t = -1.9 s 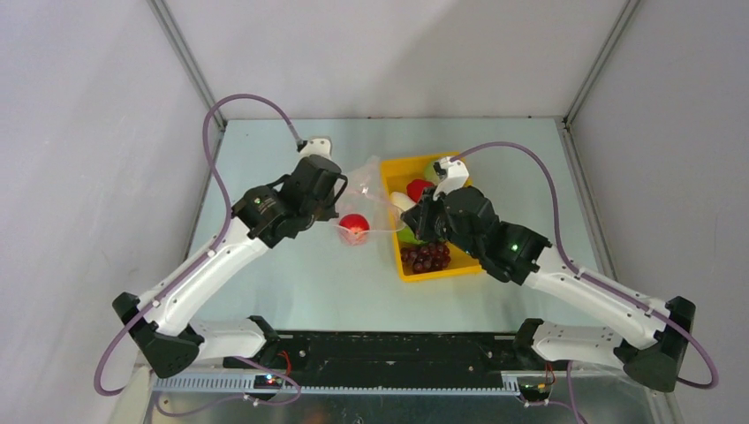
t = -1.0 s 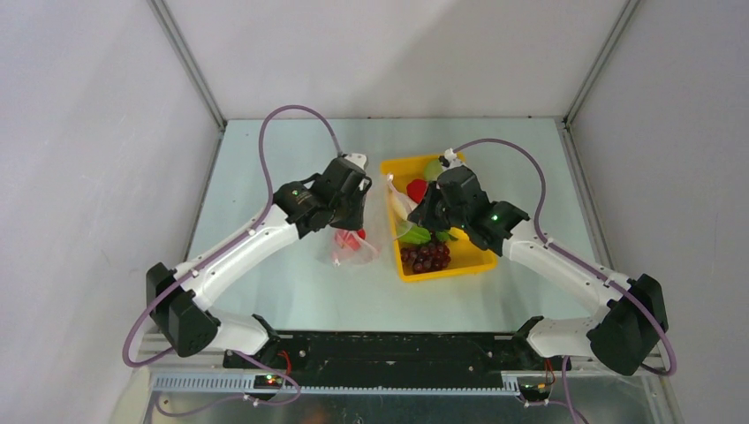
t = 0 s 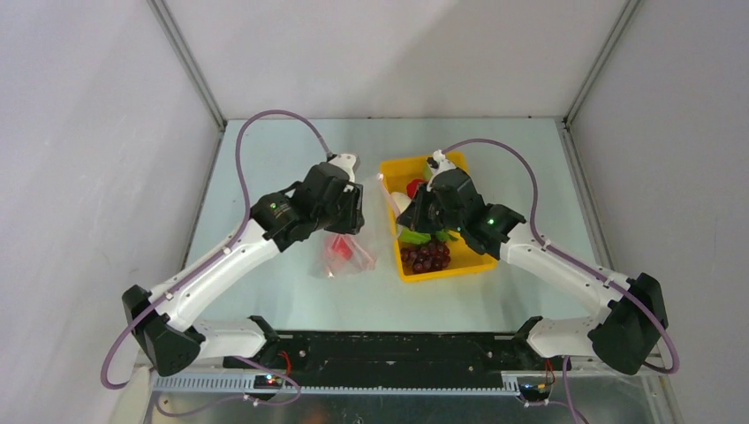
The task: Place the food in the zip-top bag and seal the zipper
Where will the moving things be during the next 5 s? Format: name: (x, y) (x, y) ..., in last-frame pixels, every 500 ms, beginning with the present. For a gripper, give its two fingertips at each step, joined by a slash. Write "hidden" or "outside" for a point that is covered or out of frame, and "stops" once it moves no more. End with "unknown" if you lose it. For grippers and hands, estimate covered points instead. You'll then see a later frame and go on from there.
bunch of purple grapes: (425, 257) (425, 257) (425, 257) (425, 257) (425, 257) (425, 257) (426, 255) (432, 246) (440, 228) (425, 198) (399, 202)
right gripper: (398, 223)/(396, 219) (396, 223)/(394, 219) (399, 226)/(395, 221) (401, 251)/(386, 235) (418, 264)/(409, 250) (427, 267)/(419, 254) (436, 263)/(430, 254) (448, 254)/(442, 242) (457, 241)/(450, 226) (445, 212)/(438, 199) (420, 211)/(412, 200)

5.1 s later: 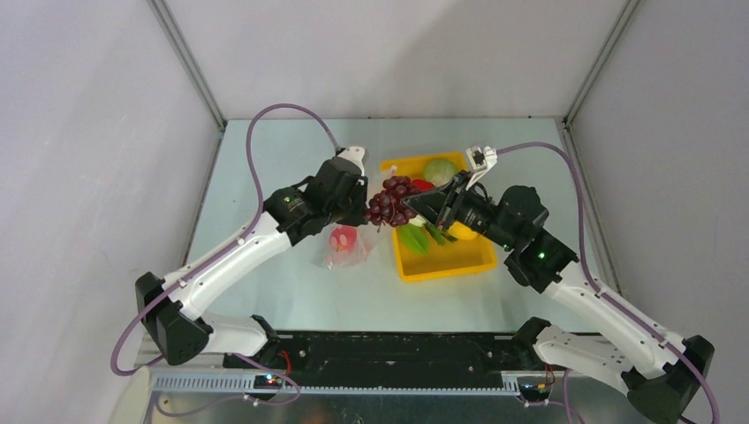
clear zip-top bag: (360, 221) (359, 225) (355, 230) (355, 229) (357, 234) (358, 232) (356, 238) stops
red apple: (343, 239) (341, 241) (334, 242) (338, 241) (335, 240) stops
bunch of purple grapes: (394, 203) (393, 213) (389, 218) (378, 223) (369, 239) (365, 240) (365, 247) stops
green starfruit: (413, 238) (413, 238) (413, 239) (414, 240) (415, 239) (415, 238) (415, 238) (415, 237) (412, 236) (410, 221) (397, 215)
left gripper: (362, 224)/(366, 221) (362, 226)/(367, 223) (365, 227)/(369, 223) (362, 227)/(367, 223) (359, 228)/(364, 224) (350, 227)/(355, 224) (348, 237)/(353, 234) (346, 231)/(351, 227) (343, 226)/(349, 221) (349, 227)/(355, 222) (352, 228)/(357, 222)
right gripper: (415, 211)/(407, 200) (413, 217)/(406, 206) (403, 221)/(396, 209) (387, 229)/(380, 214) (382, 237)/(369, 219) (428, 229)/(420, 210) (425, 244)/(411, 241) (424, 246)/(409, 247) (422, 249)/(409, 250) (422, 244)/(411, 240) (416, 250)/(398, 236)

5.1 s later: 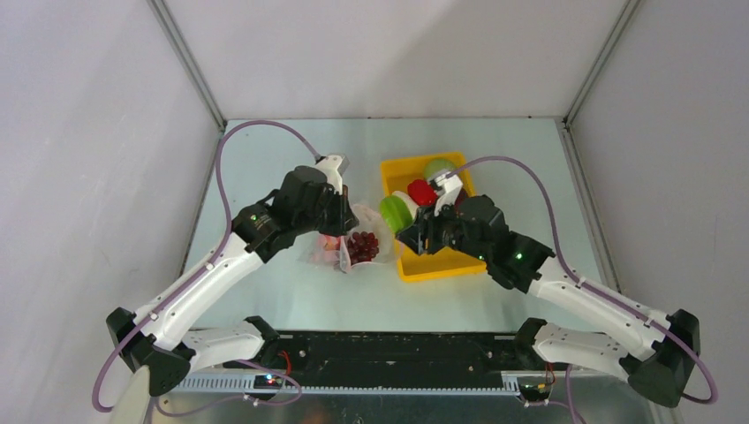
green starfruit: (396, 214) (377, 236) (375, 254) (369, 252) stops
yellow mango: hidden hidden hidden hidden (458, 230) (458, 232) (455, 230) (445, 197) (448, 197) (442, 215) (442, 239)
white radish with green leaves: (414, 213) (414, 213) (414, 213) (415, 215) (417, 217) (417, 217) (416, 216) (423, 216) (438, 230) (421, 233) (415, 233)
right gripper: (415, 251)/(397, 235) (398, 258)/(380, 245) (398, 260)/(380, 243) (422, 249)/(404, 231) (451, 239)/(434, 226) (451, 243)/(432, 228) (451, 241)/(435, 229) (451, 230)/(440, 221) (455, 234)/(444, 227) (447, 237)/(434, 233) (448, 236)/(430, 237)

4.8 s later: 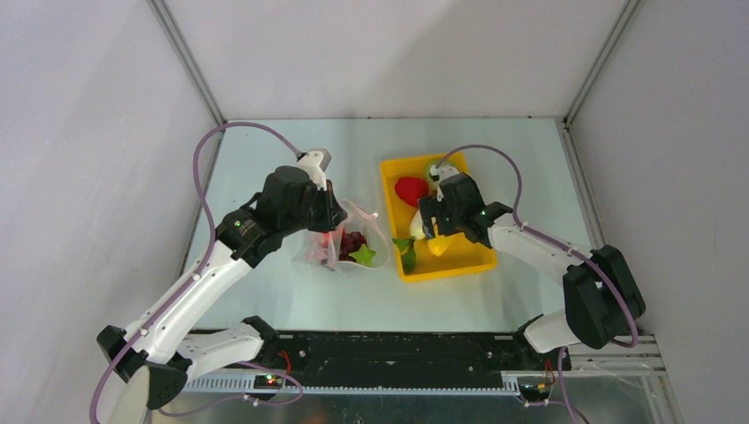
yellow mango: (442, 240) (440, 238) (444, 238) (445, 232) (446, 227) (438, 196) (372, 231) (360, 230) (360, 230) (354, 233) (344, 232)
right gripper: (447, 234)/(428, 237) (451, 240)/(433, 239) (447, 247)/(428, 238) (446, 241)/(428, 230) (448, 240)/(434, 227) (438, 238)/(423, 222) (393, 268)/(372, 257) (384, 268)/(362, 256) (382, 267)/(363, 254) (370, 260)/(354, 245) (377, 248)/(361, 229)

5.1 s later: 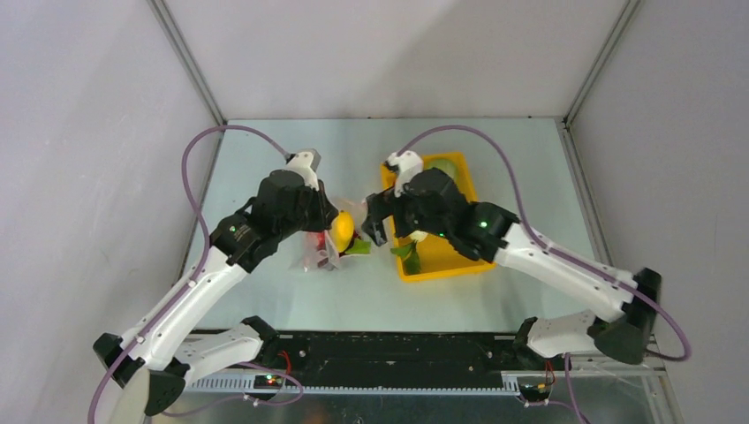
green starfruit: (357, 246) (340, 241) (355, 246) (357, 248) (357, 248) (357, 248) (357, 248) (357, 248) (355, 251) stops
yellow mango: (342, 231) (320, 224) (336, 226) (337, 226) (337, 226) (338, 226) (338, 226) (337, 227) stops
white radish with green leaves: (417, 233) (417, 233) (417, 233) (418, 232) (417, 212) (390, 202) (361, 194) (353, 202) (350, 213) (351, 222) (350, 230)
left gripper: (334, 218)/(338, 213) (305, 220)/(309, 215) (331, 217)/(335, 211) stops
right gripper: (380, 245)/(364, 225) (423, 230)/(413, 220) (421, 231)/(409, 223) (421, 233)/(408, 225) (419, 224)/(408, 216) (395, 226)/(380, 210) (368, 229)/(348, 204) (360, 236)/(341, 213) (357, 245)/(338, 224) (359, 255)/(339, 234) (361, 264)/(342, 245)

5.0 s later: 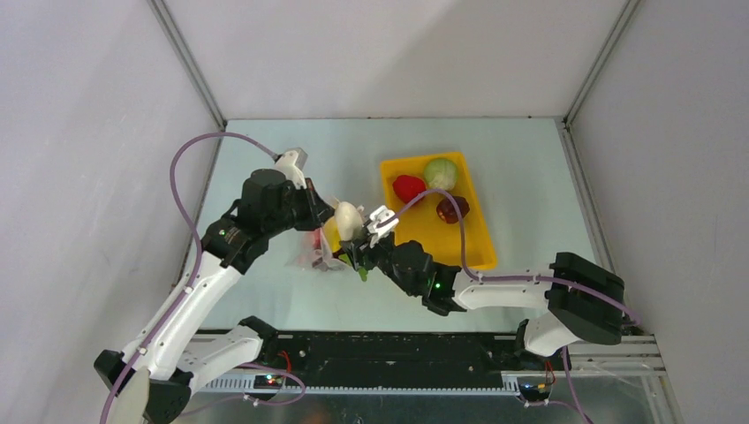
clear zip-top bag: (331, 234) (329, 232) (340, 231) (345, 233) (343, 232) (340, 231) (336, 229) (338, 229) (346, 229) stops
green starfruit: (352, 253) (351, 251) (359, 244) (361, 246) (360, 245) (357, 244) (353, 242) stops
white radish with green leaves: (350, 230) (351, 234) (359, 226) (361, 228) (360, 226) (356, 220) (352, 214) (349, 212) (346, 214) stops
left gripper: (331, 216)/(336, 211) (339, 217)/(344, 213) (345, 218)/(350, 213) (348, 220)/(352, 216) (345, 216)/(349, 211) (346, 214)/(351, 210) (346, 216)/(350, 211) (340, 212)/(344, 208) (332, 207)/(337, 202) stops
right gripper: (360, 264)/(342, 245) (362, 264)/(347, 243) (370, 240)/(356, 233) (371, 231)/(356, 230) (370, 231)/(354, 229) (366, 238)/(350, 232) (361, 239)/(347, 232) (363, 237)/(347, 225) (380, 233)/(360, 215) (439, 215)/(419, 208) (446, 220)/(427, 208)

